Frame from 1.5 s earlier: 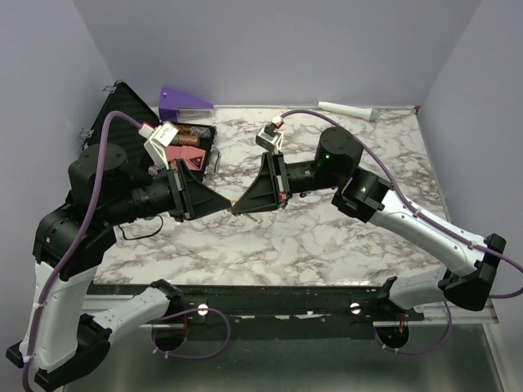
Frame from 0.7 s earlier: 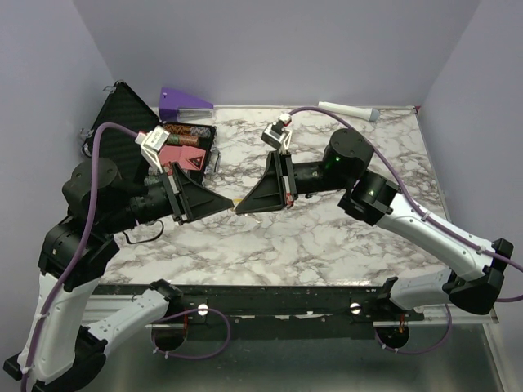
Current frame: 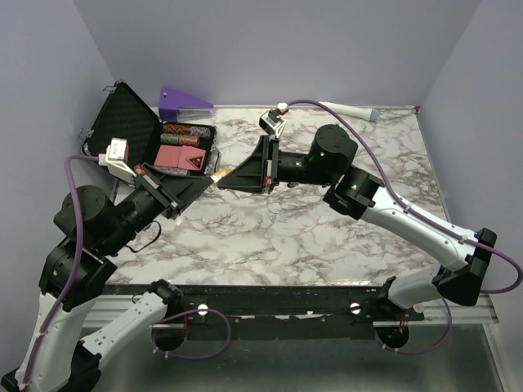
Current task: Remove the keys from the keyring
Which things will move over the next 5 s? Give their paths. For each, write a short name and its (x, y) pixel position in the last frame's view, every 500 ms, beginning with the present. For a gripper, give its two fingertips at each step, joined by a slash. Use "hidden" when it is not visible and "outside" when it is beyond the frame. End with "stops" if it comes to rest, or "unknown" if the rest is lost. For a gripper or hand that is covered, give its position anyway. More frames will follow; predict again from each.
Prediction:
yellow key tag: (220, 175) (227, 188) (233, 201) (243, 215) (244, 219) (246, 224) (246, 221) (246, 217) (246, 216) (247, 214) (245, 210)
silver key: (230, 191) (240, 203) (249, 216) (261, 226) (262, 228) (265, 230) (264, 230) (265, 229) (265, 229) (266, 228) (261, 225)
small metal keyring: (216, 184) (224, 197) (232, 211) (243, 223) (245, 225) (247, 229) (248, 228) (248, 226) stops
robot's left gripper: (212, 177)/(212, 177) (205, 176)/(205, 176) (169, 186)/(178, 184) (223, 190)/(232, 205) (246, 199)/(249, 204) (253, 212)/(253, 213) (244, 199)/(244, 199) (217, 194)/(236, 201) (234, 203)/(234, 229) (238, 210)/(240, 225) (244, 217)/(245, 223)
robot's right gripper: (219, 181)/(219, 181) (212, 179)/(212, 179) (228, 205)/(228, 205) (245, 224)/(245, 224) (247, 226)/(247, 226) (248, 227)/(248, 227) (248, 226)/(248, 226) (249, 226)/(249, 226) (249, 226)/(249, 226) (249, 223)/(249, 223) (245, 221)/(245, 221)

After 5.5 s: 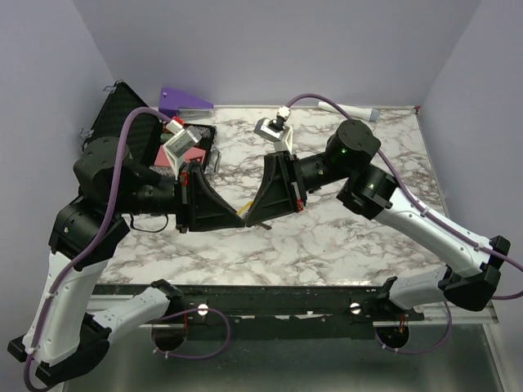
yellow key tag: (244, 209) (235, 193) (227, 172) (220, 163) (217, 160) (216, 172) (223, 191) (232, 214) (239, 222) (242, 229) (248, 229)
silver key: (261, 225) (252, 210) (244, 192) (239, 184) (242, 185) (244, 190) (247, 197) (255, 211) (262, 217) (266, 220) (266, 220)
small metal keyring: (245, 223) (236, 206) (229, 185) (224, 175) (226, 174) (229, 180) (231, 189) (238, 205) (244, 212) (248, 216) (249, 217)
robot's left gripper: (245, 220)/(245, 220) (236, 203)/(236, 203) (228, 179)/(228, 179) (222, 171)/(222, 171) (225, 166)/(227, 165) (215, 171)/(225, 168) (191, 173)/(208, 180) (220, 189)/(233, 212) (237, 210)/(240, 223) (243, 215)/(244, 218) (248, 218)/(248, 221)
robot's right gripper: (244, 221)/(244, 221) (235, 204)/(235, 204) (228, 183)/(228, 183) (224, 175)/(224, 175) (228, 172)/(228, 172) (229, 174)/(229, 174) (232, 185)/(232, 185) (240, 209)/(240, 209) (248, 211)/(248, 211) stops

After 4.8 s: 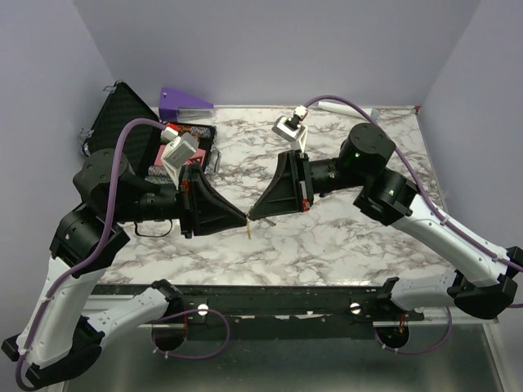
yellow key tag: (248, 229) (248, 229) (250, 224) (246, 211) (242, 195) (243, 179) (243, 169) (236, 167) (230, 174) (226, 183) hidden
silver key: (266, 220) (266, 221) (266, 217) (259, 205) (254, 191) (252, 179) (250, 173) (247, 175) (244, 181) (243, 185) (250, 185)
small metal keyring: (248, 216) (249, 217) (249, 213) (243, 200) (238, 184) (236, 171) (236, 165) (235, 166) (231, 172) (228, 177) (234, 179)
robot's left gripper: (247, 218)/(248, 220) (250, 220)/(250, 220) (250, 216)/(250, 216) (244, 202)/(244, 202) (239, 187)/(239, 187) (236, 173)/(236, 173) (238, 166)/(238, 166) (228, 169)/(235, 168) (209, 171)/(221, 176) (205, 165)/(223, 176) (233, 173)/(242, 180)
robot's right gripper: (249, 213)/(249, 213) (249, 213)/(249, 213) (248, 207)/(248, 207) (242, 194)/(242, 194) (237, 179)/(237, 179) (238, 165)/(238, 165) (239, 157)/(239, 157) (236, 163)/(236, 163) (233, 171)/(233, 171) (230, 175)/(230, 175) (235, 177)/(235, 177)

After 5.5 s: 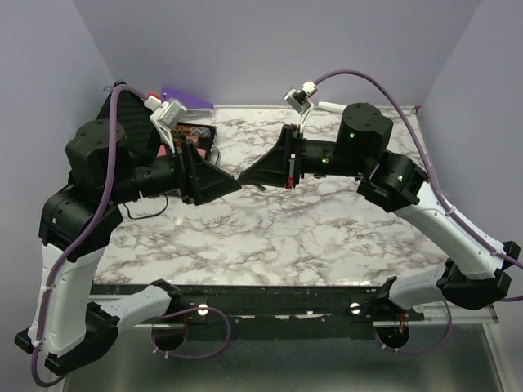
yellow key tag: hidden hidden hidden hidden hidden (254, 205) (257, 202) (259, 198) hidden (241, 170) (232, 165)
silver key: (257, 185) (260, 194) (265, 202) (268, 206) (269, 208) (271, 210) (273, 206) (270, 194) (262, 181) (256, 174) (251, 171)
small metal keyring: (239, 181) (242, 190) (247, 199) (250, 205) (251, 207) (253, 208) (256, 203) (253, 190) (245, 174) (241, 167) (237, 166)
robot's left gripper: (234, 179)/(240, 183) (235, 178)/(241, 183) (237, 191)/(241, 197) (241, 199)/(243, 203) (245, 198)/(246, 200) (249, 200)/(249, 200) (253, 200)/(253, 200) (252, 184)/(252, 184) (241, 167)/(241, 167) (230, 159)/(230, 159) (225, 153)/(225, 153)
robot's right gripper: (240, 177)/(240, 177) (242, 186)/(242, 186) (249, 196)/(249, 196) (252, 201)/(252, 201) (252, 203)/(252, 203) (253, 205)/(253, 205) (256, 198)/(256, 198) (254, 184)/(254, 184) (247, 168)/(247, 168) (244, 156)/(245, 156) (237, 157)/(237, 157)

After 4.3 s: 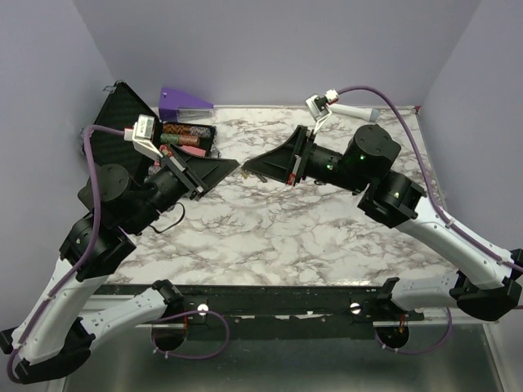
yellow key tag: (245, 173) (236, 167) (228, 165) (227, 180) (228, 189) (230, 192) (232, 193) (233, 192) (234, 185) (226, 176) (224, 171)
silver key: (259, 176) (253, 173) (248, 170) hidden hidden hidden hidden hidden hidden (244, 180) (242, 179)
small metal keyring: (243, 167) (239, 167) (235, 168) (237, 183) (238, 191) (239, 193) (239, 194) (237, 192) (234, 185) (229, 177) (227, 174)
robot's left gripper: (236, 161)/(236, 161) (226, 156)/(226, 156) (206, 154)/(208, 154) (209, 183)/(218, 195) (227, 194)/(233, 206) (231, 193)/(236, 202) (237, 195)/(239, 199) (241, 198)/(241, 198) (234, 187)/(234, 187) (226, 175)/(226, 175) (212, 165)/(212, 165)
robot's right gripper: (246, 161)/(246, 161) (237, 157)/(237, 157) (236, 164)/(236, 164) (239, 179)/(239, 179) (238, 187)/(238, 187) (240, 187)/(240, 187) (239, 188)/(239, 188) (238, 189)/(238, 189) (236, 179)/(236, 179) (231, 172)/(231, 172) (229, 173)/(229, 173)

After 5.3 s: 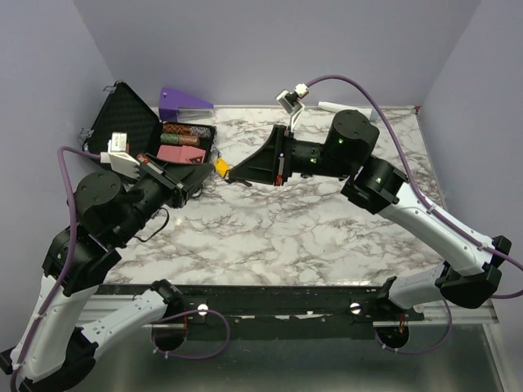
yellow key tag: (221, 167) (225, 184) (229, 201) (232, 216) (233, 218) (233, 222) (233, 225) (231, 227) (227, 232) (228, 231) (229, 216)
silver key: (242, 181) (248, 194) (254, 206) (259, 216) (260, 216) (260, 217) (261, 218) (259, 218) (257, 218) (257, 217) (257, 203)
small metal keyring: (227, 176) (233, 190) (239, 205) (244, 217) (244, 217) (245, 218) (245, 219) (244, 219) (242, 219) (243, 219) (242, 203)
robot's left gripper: (213, 164)/(213, 164) (197, 176)/(201, 173) (216, 190)/(220, 198) (243, 200)/(245, 205) (242, 205)/(244, 211) (243, 206)/(244, 209) (242, 208)/(243, 215) (242, 214)/(243, 217) (243, 218)/(243, 222) (243, 220)/(243, 220) (242, 202)/(242, 202)
robot's right gripper: (229, 173)/(229, 173) (231, 184)/(231, 184) (239, 206)/(239, 206) (243, 212)/(243, 212) (244, 213)/(244, 213) (245, 214)/(245, 214) (246, 215)/(246, 215) (245, 214)/(245, 214) (242, 213)/(242, 213) (242, 213)/(242, 213) (242, 197)/(242, 197)

